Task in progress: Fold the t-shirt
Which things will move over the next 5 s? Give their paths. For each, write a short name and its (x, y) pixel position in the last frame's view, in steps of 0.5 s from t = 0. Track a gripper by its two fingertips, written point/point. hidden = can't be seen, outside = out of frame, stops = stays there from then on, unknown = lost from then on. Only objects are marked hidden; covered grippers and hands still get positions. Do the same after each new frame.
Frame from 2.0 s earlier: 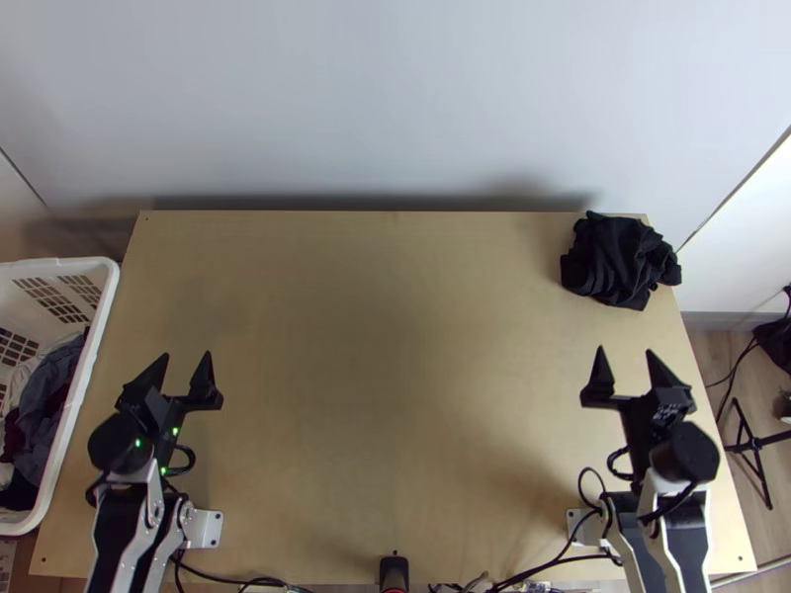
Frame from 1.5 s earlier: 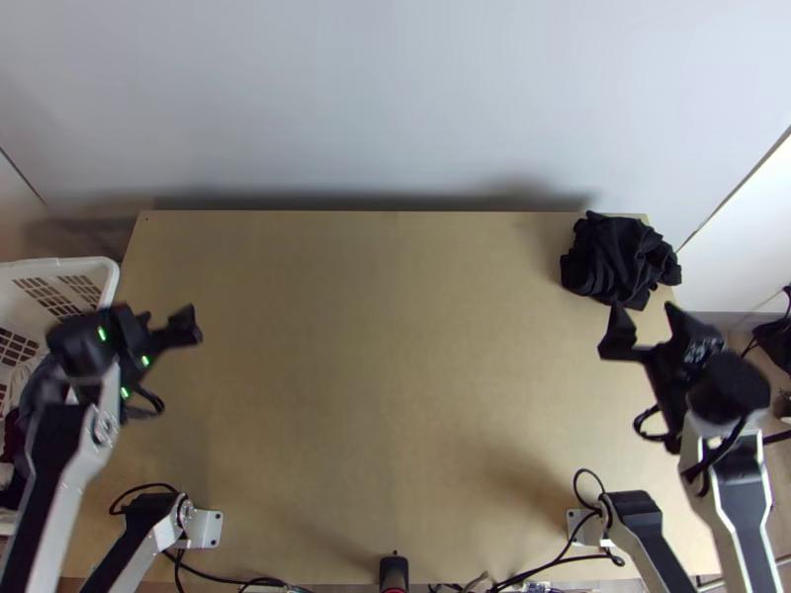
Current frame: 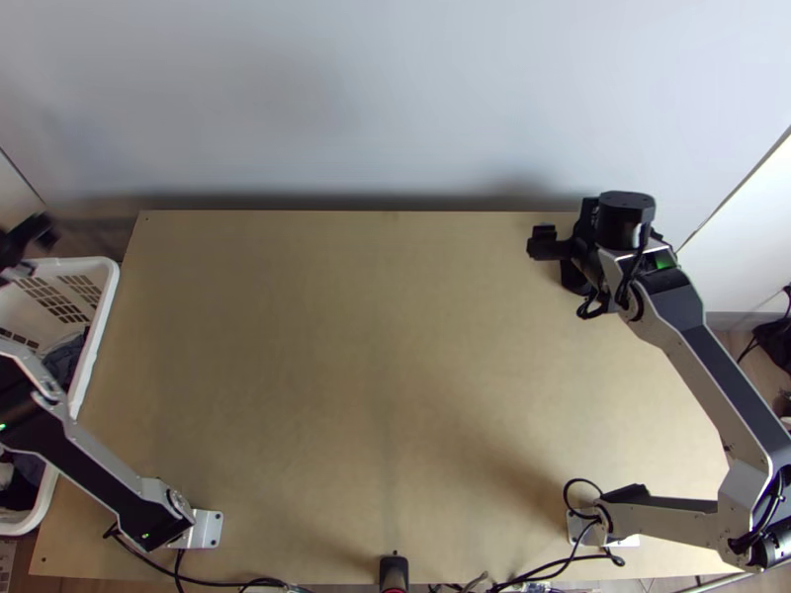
blue t-shirt: (45, 405) (45, 405) (45, 405) (45, 404) (45, 402) (45, 400) (38, 394) (22, 390) hidden hidden (0, 374)
robot's left gripper: (13, 283)/(52, 253) outside/(13, 336) (6, 411)/(34, 383) (22, 414)/(49, 388) (31, 401)/(41, 391) (40, 384)/(40, 384) (8, 380)/(8, 380) outside outside outside outside
robot's right gripper: (537, 222)/(589, 220) (528, 236)/(579, 232) (527, 247)/(579, 239) (531, 242)/(584, 233) (531, 243)/(585, 233) (533, 243)/(586, 232) (532, 247)/(585, 237) (534, 251)/(587, 240) (540, 258)/(594, 248) stops

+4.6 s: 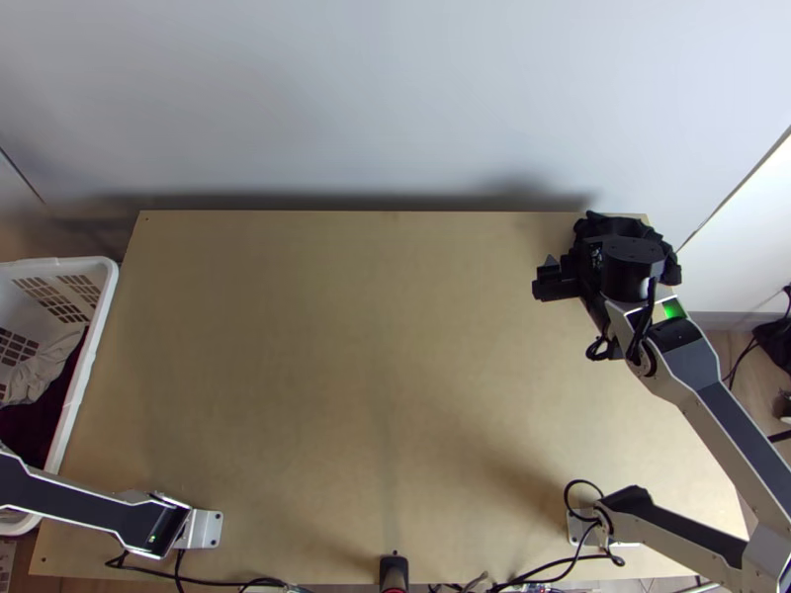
blue t-shirt: hidden (3, 370) (23, 344) (59, 311) (111, 314) (179, 319) (253, 323) (315, 340) (366, 342) (387, 343) (399, 343)
robot's left gripper: outside outside outside outside (131, 274)/(132, 274) (213, 278)/(213, 278) (294, 277)/(294, 277) (412, 308)/(413, 308) (477, 295)/(478, 295) (474, 279)/(502, 278) (432, 269)/(478, 280)
robot's right gripper: (545, 254)/(600, 245) (544, 253)/(599, 244) (544, 252)/(600, 242) (543, 251)/(598, 240) (540, 254)/(595, 243) (544, 276)/(598, 266) (548, 300)/(599, 294) (565, 316)/(616, 316) (594, 319)/(646, 328) (597, 333)/(648, 343) (580, 340)/(629, 346)

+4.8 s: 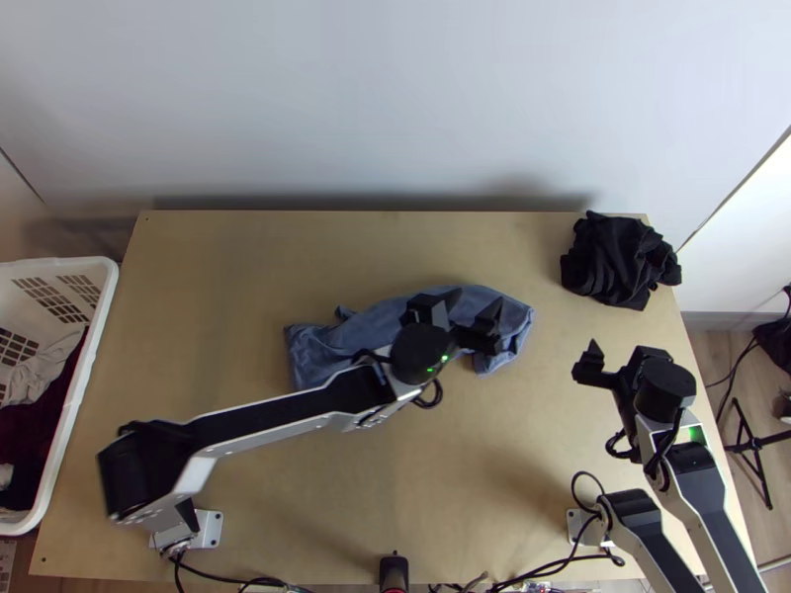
blue t-shirt: (399, 343) (399, 343) (399, 343) (399, 343) (399, 343) (399, 342) (394, 331) (442, 274) (508, 229) (494, 209) (458, 222)
robot's left gripper: (463, 289)/(507, 298) (353, 253)/(400, 267) (254, 272)/(303, 281) (216, 287)/(265, 290) (202, 287)/(250, 286) (190, 287)/(239, 284) (185, 294)/(233, 290) (187, 301)/(234, 298) (224, 315)/(266, 316) (260, 314)/(300, 318) (322, 309)/(361, 319)
robot's right gripper: (589, 338)/(638, 347) (554, 344)/(602, 344) (487, 351)/(529, 344) (469, 377)/(509, 370) (460, 374)/(499, 368) (483, 347)/(487, 347) (488, 258)/(489, 257) (539, 103)/(540, 103) (583, 36)/(584, 36) outside outside

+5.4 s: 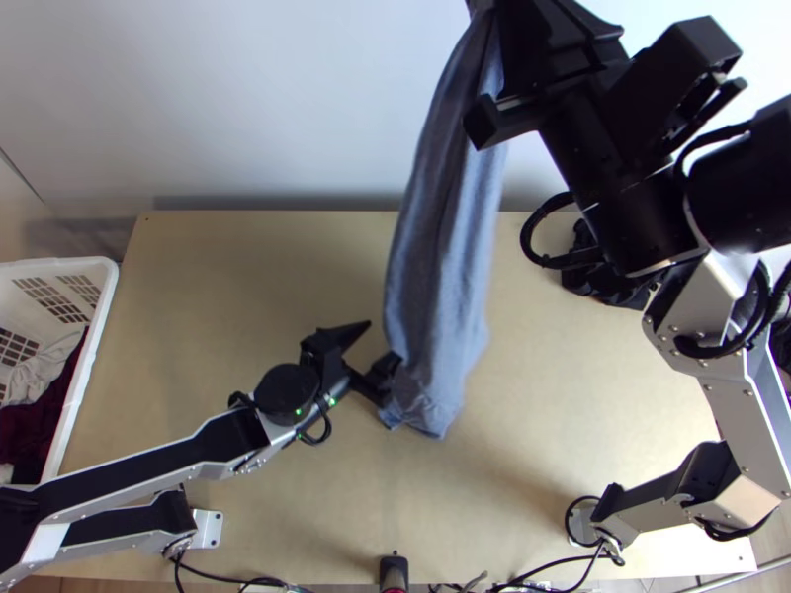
blue t-shirt: (445, 247) (449, 243) (446, 233) (457, 234) (453, 235) (438, 228) (391, 195) (343, 162) (297, 133) (263, 174) (293, 228)
robot's left gripper: (374, 323)/(412, 347) (395, 341)/(432, 373) (402, 337)/(439, 366) (394, 330)/(432, 356) (386, 326)/(425, 352) (412, 326)/(427, 335) (384, 315)/(384, 315) (244, 216)/(244, 216) (61, 110)/(61, 110) (45, 80)/(45, 80) (120, 72)/(120, 72)
robot's right gripper: outside outside outside outside outside outside outside outside outside (591, 3)/(592, 3) (527, 223)/(528, 222)

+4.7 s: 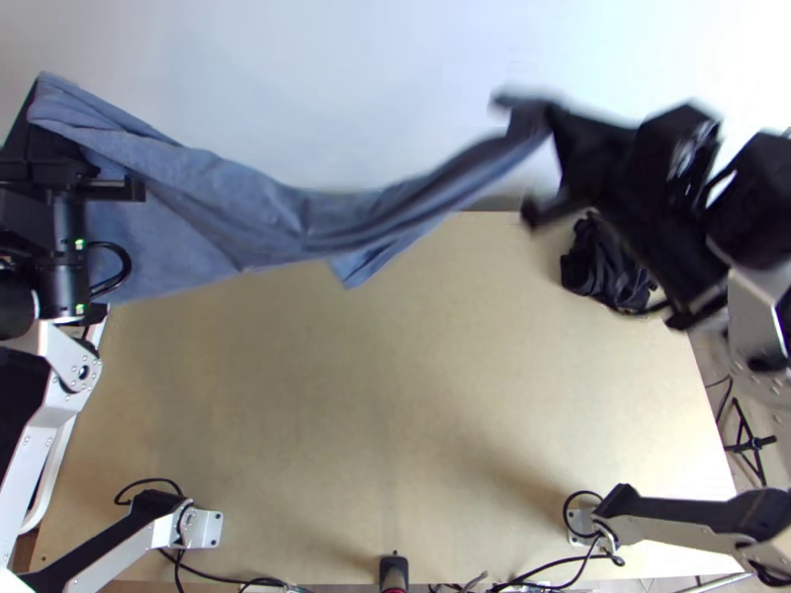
blue t-shirt: (253, 208) (319, 242) (371, 321) (358, 284) (355, 266) (391, 235) (401, 265) (381, 300) (372, 322) stops
robot's left gripper: (55, 70)/(55, 70) (185, 102)/(185, 102) (279, 227)/(279, 227) (295, 241)/(295, 241) (279, 197)/(279, 197) (261, 148)/(261, 148) (326, 264)/(326, 264) (293, 331)/(300, 335) (265, 357)/(301, 389) (238, 355)/(277, 379) (215, 355)/(257, 372)
robot's right gripper: (544, 101)/(545, 101) (530, 253)/(531, 252) (509, 225)/(510, 224) (496, 216)/(496, 216) (523, 205)/(523, 205) (562, 154)/(563, 154) (504, 262)/(505, 261) (502, 356)/(506, 352) (488, 349)/(519, 321) (446, 316)/(481, 302) (373, 325)/(408, 311)

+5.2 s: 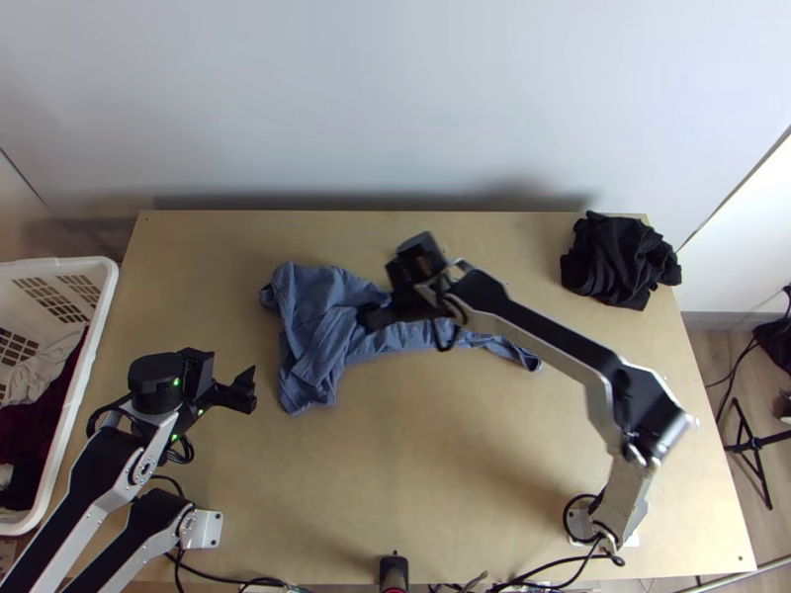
blue t-shirt: (374, 324) (374, 324) (374, 324) (374, 322) (376, 316) (369, 305) (315, 278) (318, 221) (471, 224) (413, 257) (349, 272)
robot's left gripper: (214, 354)/(256, 369) (204, 353)/(248, 363) (194, 361)/(239, 369) (193, 362)/(238, 371) (205, 359)/(249, 371) (217, 347)/(260, 360) (214, 328)/(259, 336) (200, 313)/(246, 317) (194, 306)/(241, 311) (188, 305)/(235, 308) (188, 307)/(235, 307)
robot's right gripper: (350, 318)/(386, 304) (312, 323)/(348, 308) (304, 334)/(338, 318) (326, 325)/(328, 324) (328, 286)/(330, 285) (328, 245)/(330, 244) (262, 233)/(264, 232) (384, 74)/(386, 75) (470, 156)/(472, 156) (412, 189)/(413, 189) (285, 235)/(287, 235)

